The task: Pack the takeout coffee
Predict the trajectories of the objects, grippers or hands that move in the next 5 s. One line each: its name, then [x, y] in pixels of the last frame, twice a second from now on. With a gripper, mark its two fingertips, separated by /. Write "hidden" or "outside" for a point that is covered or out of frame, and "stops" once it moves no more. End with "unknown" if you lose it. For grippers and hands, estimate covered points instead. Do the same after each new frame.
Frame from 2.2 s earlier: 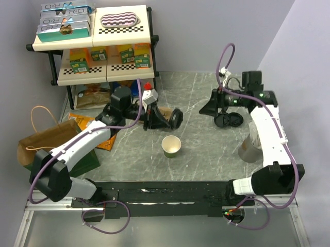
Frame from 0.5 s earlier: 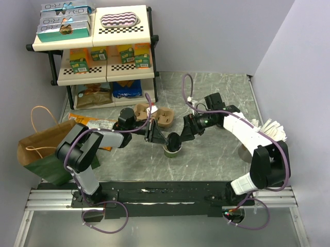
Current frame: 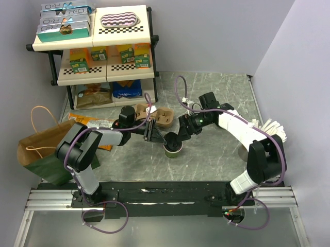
robot's left gripper: [167, 143]/[167, 143] [165, 142]/[166, 142] [164, 139]/[167, 141] [168, 140]/[170, 142] [166, 136]/[170, 140] [167, 136]/[170, 141] [167, 133]/[171, 137] [167, 134]/[171, 139] [166, 136]/[170, 140] [168, 138]/[171, 142] [168, 138]/[172, 143]

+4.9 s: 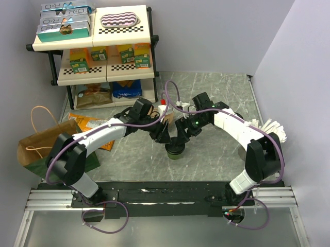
robot's right gripper: [177, 144]/[186, 138] [177, 146]/[185, 141] [178, 150]/[184, 147] [177, 147]/[181, 145] [177, 146]/[181, 146] [178, 142]/[180, 142] [185, 137]/[189, 137] [187, 145]/[190, 146] [186, 148]/[189, 150] [185, 149]/[189, 152] [184, 151]/[189, 155]

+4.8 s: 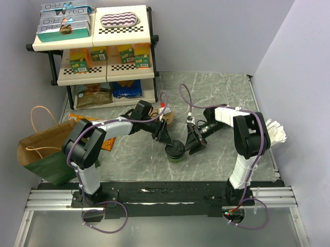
robot's left gripper: [172, 143]/[173, 145] [172, 143]/[173, 145] [172, 143]/[174, 144] [172, 143]/[174, 144] [172, 141]/[175, 145] [167, 137]/[170, 143] [167, 145]/[171, 152] [169, 147]/[174, 156] [172, 145]/[176, 156] [175, 143]/[179, 157] [177, 139]/[183, 153]
robot's right gripper: [184, 151]/[189, 154] [184, 151]/[189, 155] [184, 153]/[189, 157] [183, 155]/[189, 159] [183, 148]/[189, 147] [179, 149]/[186, 147] [175, 150]/[181, 148] stops

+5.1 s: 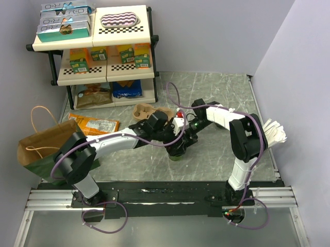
green paper cup: [176, 150] [173, 147] [171, 146] [171, 144] [170, 143] stops
black cup lid: [176, 147] [173, 144] [171, 143] [170, 140] [170, 140] stops
robot's left gripper: [177, 138]/[184, 152] [177, 136]/[184, 149] [170, 137]/[176, 150] [175, 134]/[180, 146] [172, 136]/[178, 148] [176, 135]/[181, 147] [172, 129]/[179, 139] [163, 127]/[170, 133] [160, 136]/[168, 139] [162, 137]/[169, 139] [163, 134]/[170, 137]
robot's right gripper: [175, 149]/[181, 149] [175, 147]/[182, 149] [178, 140]/[184, 140] [181, 139]/[187, 141] [181, 140]/[188, 141] [181, 140]/[187, 141] [179, 141]/[185, 143] [177, 138]/[184, 140] [177, 138]/[184, 141] [176, 138]/[183, 144] [177, 135]/[184, 138]

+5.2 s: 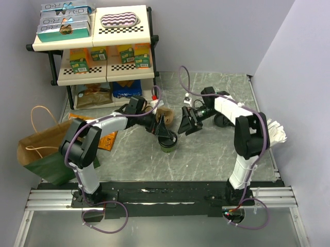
green paper cup: [168, 142] [168, 142] [168, 142] [168, 142] [168, 141] [169, 139] [179, 133] [182, 132] [182, 132] hidden [182, 132]
black cup lid: [168, 138] [168, 138] [168, 138] [168, 137] [168, 137] [169, 135] [179, 129] [182, 128] [182, 128] hidden [182, 128]
robot's left gripper: [163, 132]/[170, 136] [150, 123]/[158, 129] [145, 137]/[154, 143] [154, 149]/[154, 149] [163, 148]/[163, 148] [173, 145]/[173, 145] [178, 141]/[178, 141] [179, 141]/[179, 141] [174, 143]/[174, 143] [154, 120]/[155, 120] [132, 106]/[133, 106]
robot's right gripper: [178, 133]/[185, 134] [179, 139]/[186, 125] [171, 149]/[172, 133] [168, 150]/[168, 133] [169, 146]/[170, 130] [173, 148]/[174, 132] [184, 139]/[187, 124] [186, 137]/[190, 123] [183, 139]/[187, 124] [178, 143]/[176, 134] [175, 153]/[174, 152]

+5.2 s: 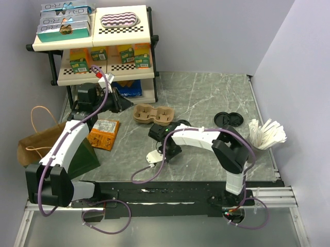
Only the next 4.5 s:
green paper cup: [182, 132] [182, 132] [186, 127] [194, 118] [198, 114] stops
black cup lid: [182, 128] [182, 128] [186, 123] [194, 115] [199, 110] stops
robot's left gripper: [132, 103]/[133, 104] [134, 103]/[135, 103] [135, 102]/[136, 102] [135, 102]/[136, 102] [134, 102]/[137, 102] [119, 96]/[132, 105] [111, 93]/[126, 104] [106, 87]/[122, 96] [105, 90]/[120, 98] [104, 95]/[119, 102]
robot's right gripper: [176, 153]/[175, 153] [175, 147]/[175, 146] [181, 139]/[180, 138] [188, 129]/[188, 129] [191, 125]/[190, 123] [177, 118]/[175, 109] [161, 113]/[160, 102] [157, 114]/[157, 105] [152, 112]/[152, 104] [153, 115]/[153, 107]

